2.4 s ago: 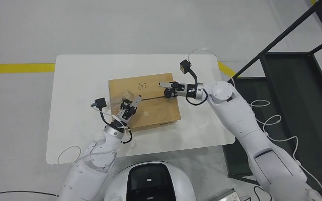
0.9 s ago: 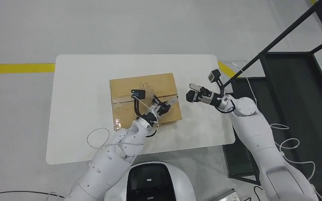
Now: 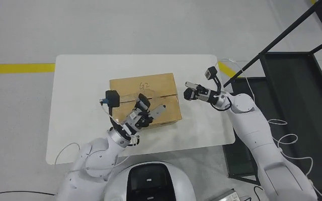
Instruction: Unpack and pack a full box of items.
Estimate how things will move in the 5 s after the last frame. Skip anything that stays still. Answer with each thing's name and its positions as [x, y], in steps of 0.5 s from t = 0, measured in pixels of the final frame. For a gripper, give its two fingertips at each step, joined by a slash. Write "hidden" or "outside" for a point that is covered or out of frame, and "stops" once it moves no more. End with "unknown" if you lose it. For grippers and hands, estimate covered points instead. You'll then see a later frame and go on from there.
robot's left gripper: [148, 96]/[165, 108] [99, 94]/[108, 98] [55, 85]/[66, 82] [55, 89]/[64, 85] [66, 94]/[77, 90] [108, 94]/[125, 100] [128, 92]/[148, 107] [130, 86]/[151, 108] [137, 90]/[160, 108] [145, 93]/[167, 110] [157, 95]/[164, 100]
robot's right gripper: [187, 83]/[183, 92] [185, 82]/[182, 90] [177, 86]/[177, 89] [172, 89]/[175, 88] [176, 90]/[179, 86] [190, 88]/[189, 87] [191, 90]/[191, 90] [190, 89]/[189, 90] stops

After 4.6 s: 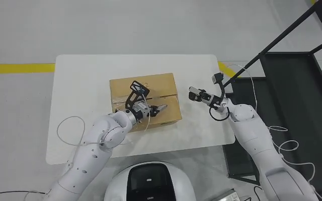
robot's left gripper: [147, 93]/[167, 108] [160, 96]/[162, 97] [155, 93]/[155, 93] [163, 96]/[163, 96] [161, 99]/[162, 99] [164, 100]/[164, 100] [165, 98]/[165, 98] [167, 106]/[168, 107] [168, 107]/[168, 107] [169, 105]/[169, 105] [169, 101]/[169, 101]
robot's right gripper: [190, 88]/[189, 92] [191, 87]/[189, 92] [188, 87]/[187, 92] [188, 86]/[187, 92] [192, 85]/[190, 91] [208, 83]/[204, 90] [206, 83]/[203, 91] [202, 83]/[200, 91] [200, 83]/[198, 92] stops

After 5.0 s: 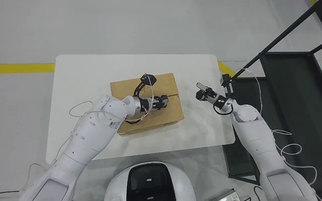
robot's left gripper: [169, 101]/[169, 101] [168, 100]/[169, 100] [160, 95]/[177, 101] [148, 94]/[167, 99] [140, 88]/[159, 94] [139, 92]/[159, 97] [134, 92]/[154, 99] [137, 96]/[156, 101] [145, 96]/[163, 102] [153, 92]/[169, 100] [116, 90]/[134, 101]
robot's right gripper: [198, 83]/[196, 92] [198, 83]/[197, 92] [207, 81]/[205, 90] [219, 83]/[215, 92] [214, 83]/[211, 92] [212, 84]/[209, 92] [209, 83]/[206, 92] [209, 84]/[206, 92] [209, 83]/[206, 92] [209, 83]/[207, 92] [201, 79]/[199, 86]

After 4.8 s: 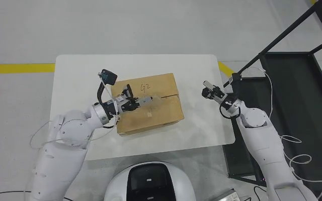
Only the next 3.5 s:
clear packing tape strip: [141, 101] [141, 101] [141, 101] [141, 101] [141, 101] [141, 101] [143, 100] [147, 99]
robot's left gripper: [135, 89]/[152, 99] [85, 93]/[98, 101] [43, 94]/[47, 95] [39, 101]/[38, 104] [32, 102]/[32, 104] stops
robot's right gripper: [205, 82]/[203, 89] [197, 73]/[194, 79] [158, 78]/[158, 82] [125, 95]/[131, 101] [119, 98]/[128, 103] [131, 91]/[141, 99] [151, 84]/[156, 95] [170, 80]/[172, 92]

